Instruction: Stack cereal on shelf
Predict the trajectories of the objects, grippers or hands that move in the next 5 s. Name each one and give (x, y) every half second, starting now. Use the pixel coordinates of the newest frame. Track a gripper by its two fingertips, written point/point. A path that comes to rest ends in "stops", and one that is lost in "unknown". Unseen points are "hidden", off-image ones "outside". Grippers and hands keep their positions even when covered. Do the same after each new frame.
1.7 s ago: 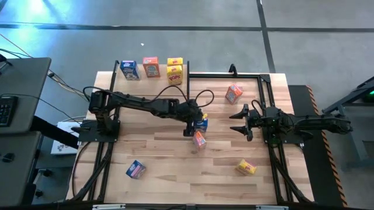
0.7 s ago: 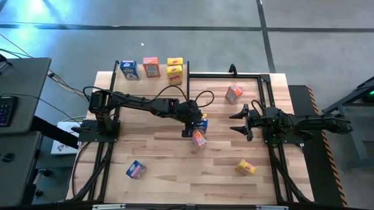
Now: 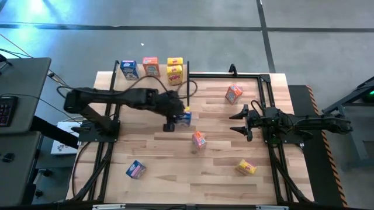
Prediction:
blue cereal box: (183, 119) (162, 109) (142, 98) (130, 88) (128, 84) (129, 82) stops
robot's left gripper: (182, 112)/(181, 119) (160, 102)/(160, 109) (138, 90)/(139, 98) (125, 81)/(126, 88) (123, 79)/(124, 86) (125, 76)/(126, 83) (126, 74)/(127, 80) (127, 72)/(128, 79) (127, 71)/(128, 79) (126, 71)/(128, 79) (124, 68)/(126, 77)

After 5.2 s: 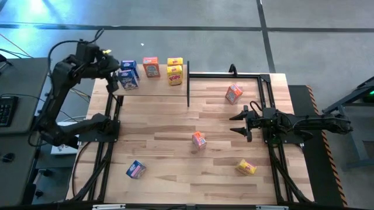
robot's left gripper: (120, 68)/(123, 77) (118, 81)/(121, 89) (123, 85)/(126, 93) (124, 84)/(128, 91) (123, 83)/(127, 91) (132, 82)/(135, 90) (142, 79)/(144, 87) (152, 80)/(153, 88) (157, 84)/(157, 93) stops
robot's right gripper: (230, 129)/(229, 120) (230, 129)/(229, 120) (230, 129)/(229, 120) (230, 129)/(229, 120) (230, 129)/(229, 120) (230, 129)/(229, 120) (230, 129)/(229, 120) (229, 127)/(229, 118) (229, 122)/(229, 114) (232, 108)/(235, 98) (238, 90)/(245, 82)

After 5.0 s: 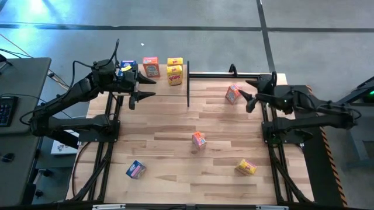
orange cereal box: (234, 94) (234, 94) (234, 94) (234, 94) (234, 94) (234, 94) (234, 94) (234, 94) (234, 97) (233, 101) (233, 105)
robot's left gripper: (156, 83)/(156, 93) (156, 83)/(156, 93) (156, 84)/(156, 94) (156, 84)/(156, 94) (156, 84)/(156, 94) (156, 84)/(156, 94) (156, 84)/(156, 94) (156, 84)/(156, 93) (155, 71)/(158, 79) stops
robot's right gripper: (238, 90)/(245, 82) (239, 83)/(247, 78) (237, 84)/(245, 80) (234, 90)/(242, 86) (233, 93)/(240, 88) (232, 95)/(240, 90) (235, 95)/(240, 92) (236, 95)/(240, 92) (236, 98)/(240, 96) (236, 105)/(239, 102) (235, 108)/(239, 105)

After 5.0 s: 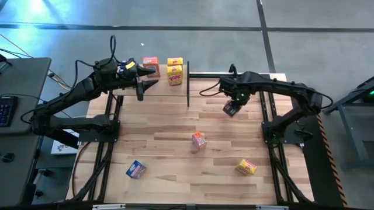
orange cereal box: (233, 105) (223, 108) (209, 100) (197, 103) (189, 110) (184, 113) (181, 114) (180, 115) (179, 117) (183, 120) (188, 121)
robot's left gripper: (156, 71)/(158, 80) (157, 74)/(159, 83) (161, 85)/(161, 95) (169, 92)/(168, 102) (174, 98)/(173, 108) (177, 105)/(176, 114) (178, 105)/(178, 114) (178, 105)/(177, 114) (174, 102)/(174, 111) (167, 96)/(168, 105) (167, 96)/(167, 105)
robot's right gripper: (235, 108)/(239, 105) (229, 109)/(232, 106) (218, 101)/(220, 97) (207, 103)/(209, 97) (198, 112)/(199, 107) (191, 114)/(192, 109) (189, 115)/(190, 110) (187, 114)/(188, 109) (187, 118)/(188, 113) (189, 121)/(190, 116) (192, 121)/(192, 116)

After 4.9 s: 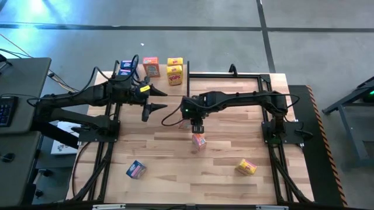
robot's left gripper: (167, 96)/(167, 105) (167, 96)/(167, 105) (167, 96)/(167, 105) (167, 96)/(167, 105) (167, 96)/(167, 105) (167, 96)/(167, 106) (167, 96)/(167, 106) (167, 96)/(167, 106) (167, 96)/(168, 106) (173, 99)/(173, 108) (180, 101)/(180, 110)
robot's right gripper: (192, 121)/(192, 116) (194, 122)/(194, 117) (194, 122)/(194, 117) (194, 122)/(194, 117) (194, 123)/(194, 116) (196, 121)/(196, 113) (201, 113)/(201, 104) (219, 113)/(219, 104) (230, 117)/(230, 109) (233, 118)/(233, 111) (232, 120)/(233, 113)

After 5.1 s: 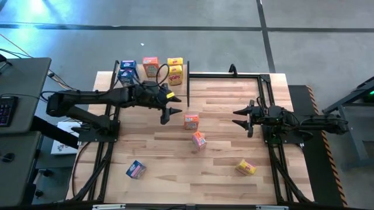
robot's left gripper: (181, 102)/(182, 111) (186, 107)/(187, 116) (186, 107)/(187, 115) (187, 106)/(188, 115) (190, 108)/(191, 117) (190, 109)/(191, 120) (191, 112)/(192, 124) (191, 114)/(191, 125) (191, 117)/(191, 124) (191, 117)/(191, 123) (186, 116)/(186, 122)

